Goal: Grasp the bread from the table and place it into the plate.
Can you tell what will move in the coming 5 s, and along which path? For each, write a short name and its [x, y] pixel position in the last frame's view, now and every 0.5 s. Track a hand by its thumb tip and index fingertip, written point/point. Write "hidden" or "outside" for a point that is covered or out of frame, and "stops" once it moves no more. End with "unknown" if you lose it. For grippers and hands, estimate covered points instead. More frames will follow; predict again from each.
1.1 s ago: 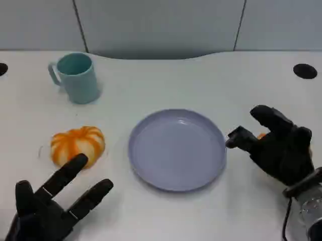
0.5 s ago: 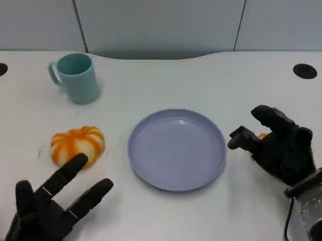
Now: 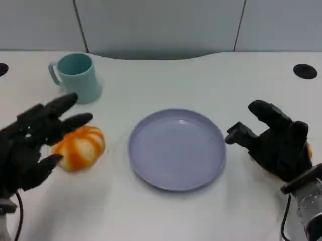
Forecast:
orange striped bread roll: [78, 148] [78, 148] [78, 148] [77, 147] [74, 146] [72, 145] [111, 114] [146, 95] [163, 119] [180, 144] [191, 158]
left black robot hand: [61, 157]/[75, 96] [92, 134]/[78, 75] [100, 135]/[82, 89] [97, 141]/[83, 103] [94, 141]/[83, 109] [91, 141]/[83, 114] [131, 117]/[126, 85] [152, 98]/[158, 62] [100, 102]/[147, 63] [48, 105]/[136, 64] [28, 124]/[124, 83]
right black robot hand: [300, 125]/[251, 106] [298, 125]/[248, 106] [302, 130]/[250, 109] [305, 132]/[253, 111] [306, 132]/[254, 111] [307, 131]/[255, 111] [306, 127]/[254, 108] [305, 125]/[253, 105] stops

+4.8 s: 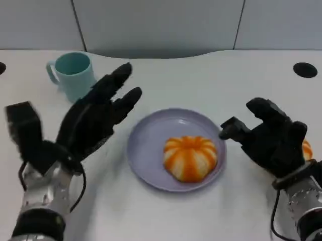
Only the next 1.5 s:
left black robot hand: [17, 107]/[129, 65] [45, 149]/[117, 112] [60, 176]/[112, 144] [58, 178]/[115, 150]
right black robot hand: [300, 125]/[249, 104] [308, 125]/[256, 106] [313, 126]/[260, 108] [313, 128]/[260, 110]

